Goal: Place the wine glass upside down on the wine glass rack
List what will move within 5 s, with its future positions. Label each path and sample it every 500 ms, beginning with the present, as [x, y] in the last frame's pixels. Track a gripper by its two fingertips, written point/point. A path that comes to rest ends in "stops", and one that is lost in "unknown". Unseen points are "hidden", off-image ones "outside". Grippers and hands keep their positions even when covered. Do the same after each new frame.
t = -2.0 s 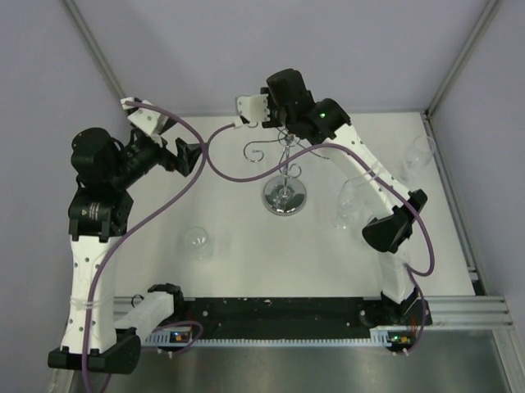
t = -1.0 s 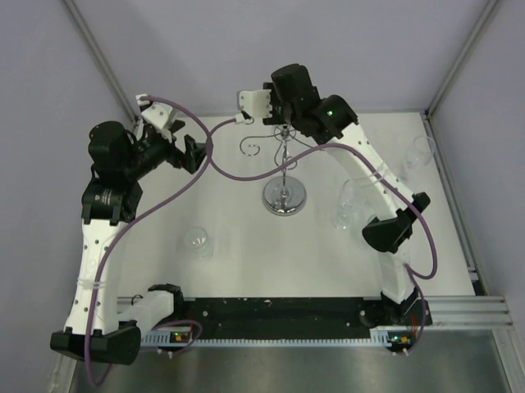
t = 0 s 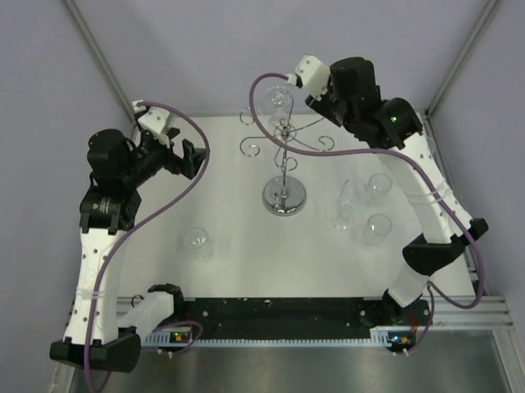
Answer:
clear wine glass: [198, 243] [198, 243] [198, 243] [198, 243] [198, 243] [200, 243] [202, 243] [204, 238] [205, 208] [206, 177] [212, 148]
robot's left gripper: [179, 130]/[208, 148] [170, 146]/[200, 161] [169, 164]/[198, 178] [176, 181]/[201, 197] [177, 214]/[196, 229] [182, 229]/[193, 239] [191, 229]/[195, 232] [193, 232]/[194, 232] [189, 199]/[189, 200] [184, 165]/[185, 166] [188, 130]/[189, 131]
robot's right gripper: [333, 104]/[343, 91] [384, 125]/[407, 114] [418, 133]/[441, 128] [413, 136]/[434, 132] [403, 140]/[423, 135] [399, 141]/[418, 137] [397, 145]/[415, 140] [391, 148]/[409, 142] [358, 151]/[377, 137] [330, 138]/[346, 116] [288, 139]/[300, 119]

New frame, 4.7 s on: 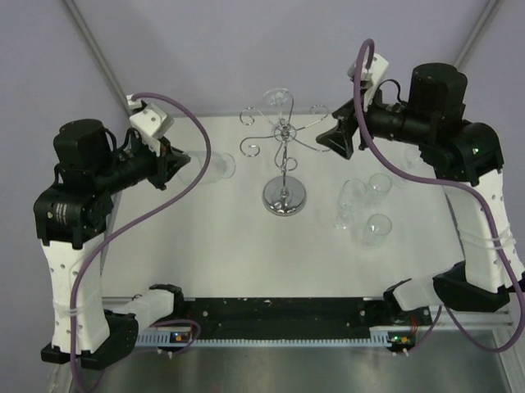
clear wine glass: [207, 167] [215, 140] [220, 124] [223, 127] [224, 128] [225, 129] [226, 129] [226, 129] [227, 130] [230, 132] [239, 132]
robot's left gripper: [187, 155]/[188, 156] [190, 122]/[191, 123] [193, 112]/[194, 113] [197, 116]/[198, 117] [198, 115]/[199, 116] [199, 116]/[200, 117] [201, 118]/[202, 119] [200, 117]/[201, 118] [201, 117]/[203, 118] [209, 122]/[211, 125] [213, 125]/[222, 136]
robot's right gripper: [316, 138]/[330, 116] [280, 132]/[292, 114] [255, 122]/[267, 109] [247, 119]/[260, 109] [245, 121]/[256, 112] [242, 124]/[251, 117] [242, 125]/[246, 122] [243, 124]/[245, 123] [243, 124]/[245, 122] [250, 125]/[252, 123] [258, 118]/[259, 118]

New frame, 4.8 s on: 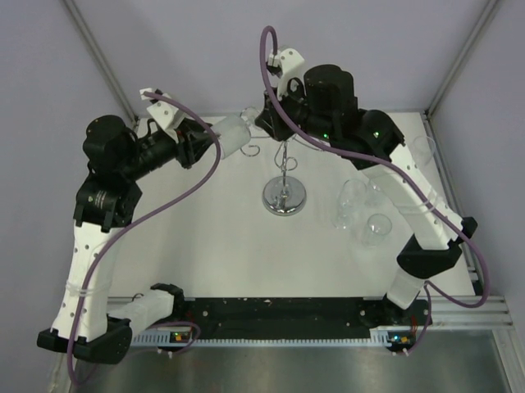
clear wine glass: [234, 134] [246, 129] [257, 123] [273, 99] [289, 75] [305, 52] [295, 67] [285, 84] [278, 99] [276, 104] [279, 106]
robot's left gripper: [212, 125]/[219, 133] [212, 124]/[224, 138] [212, 122]/[226, 138] [207, 120]/[221, 136] [203, 121]/[219, 138] [202, 121]/[218, 137] [202, 123]/[218, 139] [202, 125]/[217, 141] stops
robot's right gripper: [255, 121]/[256, 120] [267, 114]/[267, 114] [281, 107]/[281, 106] [328, 71]/[328, 71] [355, 49]/[355, 48] [342, 55]/[342, 55] [327, 77]/[328, 76] [323, 79]/[323, 79] [317, 89]/[317, 89] [312, 97]/[312, 97] [309, 99]/[309, 99]

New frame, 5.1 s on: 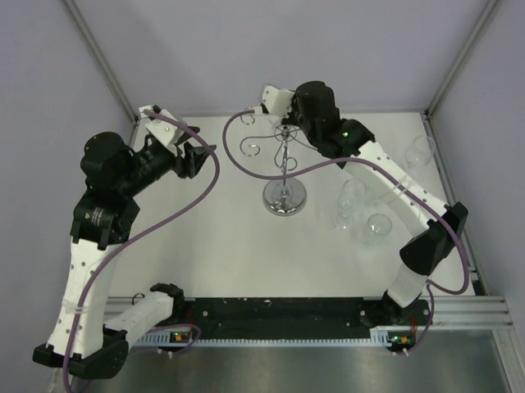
robot's right gripper: [308, 100]/[308, 100] [308, 105]/[308, 104] [308, 106]/[308, 106] [308, 111]/[308, 110] [311, 114]/[311, 114] [315, 115]/[315, 115] [319, 114]/[320, 114] [326, 110]/[326, 110] [327, 106]/[327, 106] [324, 105]/[324, 105] [321, 106]/[321, 106]

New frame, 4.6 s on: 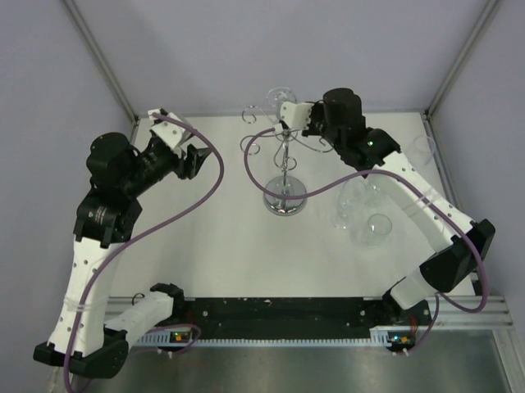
robot's left gripper: [196, 131]/[212, 146] [197, 132]/[213, 147] [196, 133]/[212, 148] [195, 133]/[211, 149] [193, 134]/[210, 149] [189, 135]/[207, 151] [188, 138]/[208, 156] [186, 141]/[211, 161] [184, 148]/[211, 168] [182, 152]/[210, 171] [182, 153]/[210, 173]
robot's right gripper: [323, 106]/[323, 106] [320, 106]/[320, 106] [314, 107]/[314, 107] [314, 109]/[314, 108] [314, 112]/[316, 108] [318, 110]/[320, 103] [333, 124]/[348, 104] [363, 153]/[388, 136] [380, 169]/[404, 160] [382, 176]/[399, 171] [386, 180]/[396, 178]

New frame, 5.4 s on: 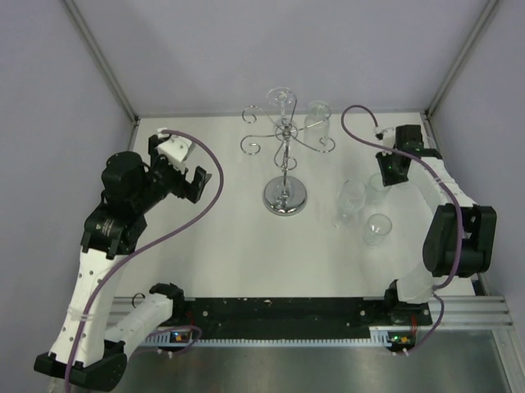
clear wine glass: [377, 189] [380, 179] [390, 145] [388, 113] [351, 107] [309, 115] [298, 119] [296, 120] stops
robot's left gripper: [183, 154]/[210, 173] [182, 154]/[209, 174] [180, 145]/[209, 164] [190, 123]/[218, 140] [207, 102]/[232, 119] [232, 102]/[255, 119] [249, 110]/[267, 124] [263, 117]/[276, 128] [270, 121]/[280, 129] [274, 124]/[277, 127] [274, 125]/[277, 127]
robot's right gripper: [384, 182]/[389, 181] [386, 184]/[387, 184] [403, 138]/[403, 138] [410, 102]/[411, 102] [376, 90]/[376, 90] [320, 100]/[321, 100] [308, 105]/[309, 104] [308, 104]/[308, 104] [307, 105]/[307, 105] [305, 107]/[305, 107] [304, 112]/[305, 112]

